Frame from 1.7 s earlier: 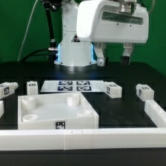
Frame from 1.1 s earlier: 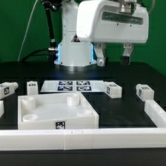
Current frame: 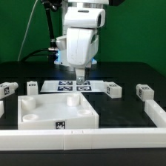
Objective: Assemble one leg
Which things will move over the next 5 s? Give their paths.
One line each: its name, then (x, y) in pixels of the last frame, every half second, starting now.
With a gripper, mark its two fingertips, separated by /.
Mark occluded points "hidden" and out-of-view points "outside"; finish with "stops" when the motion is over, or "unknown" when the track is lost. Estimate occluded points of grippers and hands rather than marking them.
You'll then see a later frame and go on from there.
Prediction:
white square tabletop: (57, 112) (57, 112) (57, 112) (57, 112) (56, 112) (54, 112) (66, 112) (80, 113) (96, 113) (114, 114) (121, 115)
gripper: (81, 82)/(86, 75) (72, 85)/(72, 77) (60, 96)/(56, 86) (59, 105)/(56, 94) (58, 101)/(57, 98) (58, 100)/(57, 99) (65, 99)/(65, 98) (95, 100)/(94, 99) (99, 101)/(98, 100) (116, 102)/(116, 101) (121, 102)/(120, 101)

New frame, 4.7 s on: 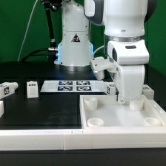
gripper: (120, 101)/(120, 100) (122, 105)/(119, 98) (123, 107)/(117, 96) (124, 99)/(119, 87) (127, 87)/(124, 77) (120, 85)/(132, 77) (124, 85)/(146, 80) (132, 86)/(155, 82) (133, 84)/(154, 80) (135, 86)/(157, 82) (133, 89)/(154, 85)

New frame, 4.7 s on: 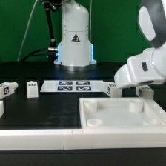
white table leg with tags: (145, 92) (145, 92) (145, 92) (146, 93) (148, 87) (150, 73) (151, 65) (148, 60) (146, 63) (147, 70) (150, 76)
gripper: (133, 86)/(154, 82) (133, 89)/(154, 86) (134, 92)/(155, 89) (141, 91)/(150, 89) (141, 91)/(150, 89) (143, 63)/(153, 61) (147, 65)/(157, 63) (139, 53)/(149, 51) (139, 63)/(149, 61) (144, 74)/(155, 72) (143, 75)/(155, 73)

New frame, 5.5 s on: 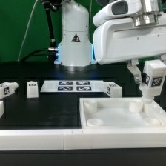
white table leg with tags: (153, 81) (155, 95) (157, 99) (156, 102) (153, 102) stops
gripper: (143, 83)/(156, 81) (145, 95)/(157, 92) (149, 101)/(162, 98) (146, 104)/(158, 101) (142, 104)/(159, 101) (136, 105)/(164, 100) (135, 100)/(163, 94) (138, 91)/(165, 85) (139, 91)/outside (141, 92)/outside (134, 96)/(163, 90)

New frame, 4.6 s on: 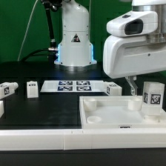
gripper: (140, 94)/outside (135, 95)/(164, 90) (143, 94)/(156, 92) (144, 93)/(159, 93) (147, 92)/(161, 94) (142, 91)/outside (137, 95)/outside (141, 98)/(165, 92) (147, 97)/(160, 93) (148, 97)/(158, 94) (146, 96)/(161, 95)

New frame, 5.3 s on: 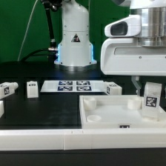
gripper: (146, 96)/(161, 97) (146, 95)/(160, 97) (139, 94)/outside (139, 96)/outside (142, 99)/(163, 92) (148, 97)/(158, 94) (145, 96)/(159, 95) (144, 95)/(158, 96) (142, 95)/(160, 97) (135, 94)/outside (137, 97)/outside

